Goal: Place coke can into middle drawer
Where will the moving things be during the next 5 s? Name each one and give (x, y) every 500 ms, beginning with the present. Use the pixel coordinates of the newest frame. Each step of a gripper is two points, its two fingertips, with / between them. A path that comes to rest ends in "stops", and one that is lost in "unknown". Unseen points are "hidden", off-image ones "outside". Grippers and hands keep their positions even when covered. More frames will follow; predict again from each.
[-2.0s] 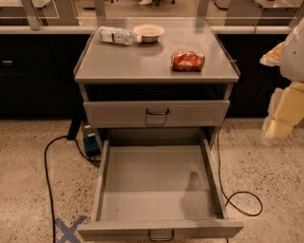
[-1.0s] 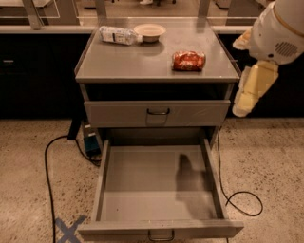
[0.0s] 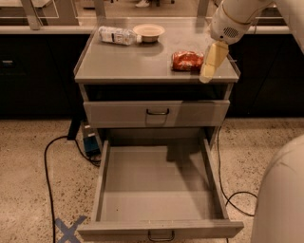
yellow-fingered robot gripper: (204, 80)/(207, 30) (201, 78)/(204, 28) (195, 74)/(198, 27) (186, 69)/(191, 26) (182, 73)/(187, 32) (181, 78)/(186, 38) (182, 77)/(188, 38) (186, 77)/(191, 40) (185, 82)/(190, 45) (184, 83)/(189, 51) (185, 80)/(188, 58)

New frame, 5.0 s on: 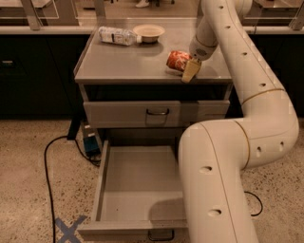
red coke can: (183, 62) (186, 53) (189, 44) (191, 38) (192, 39) (188, 48) (185, 57) (181, 81) (177, 104) (174, 118) (171, 131)
yellow-fingered robot gripper: (185, 80)/(188, 58) (186, 73)/(189, 51) (188, 65)/(191, 44) (189, 61)/(192, 40) (189, 64)/(193, 42) (185, 72)/(190, 50) (182, 81)/(187, 59) (179, 104)/(184, 82) (175, 127)/(180, 105) (173, 139)/(177, 118) (172, 150)/(175, 131)

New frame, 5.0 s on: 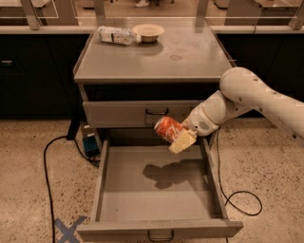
red coke can: (171, 131) (177, 144) (177, 152) (175, 159) (168, 168) (166, 173) (165, 171) (162, 171) (155, 174) (152, 170) (150, 167)
yellow-fingered robot gripper: (172, 150)/(175, 131) (177, 163)/(180, 144) (178, 171)/(180, 153) (175, 177)/(178, 160) (168, 185)/(171, 169) (165, 189)/(168, 173) (164, 188)/(167, 173) (162, 188)/(164, 173) (154, 190)/(157, 175) (151, 186)/(154, 172) (147, 182)/(152, 168)

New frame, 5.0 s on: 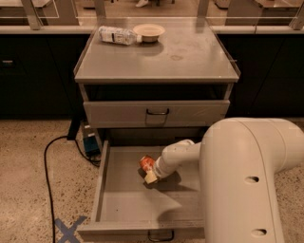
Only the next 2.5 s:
yellow-fingered robot gripper: (147, 182)/(152, 168) (147, 184)/(152, 170) (150, 186)/(154, 172) stops

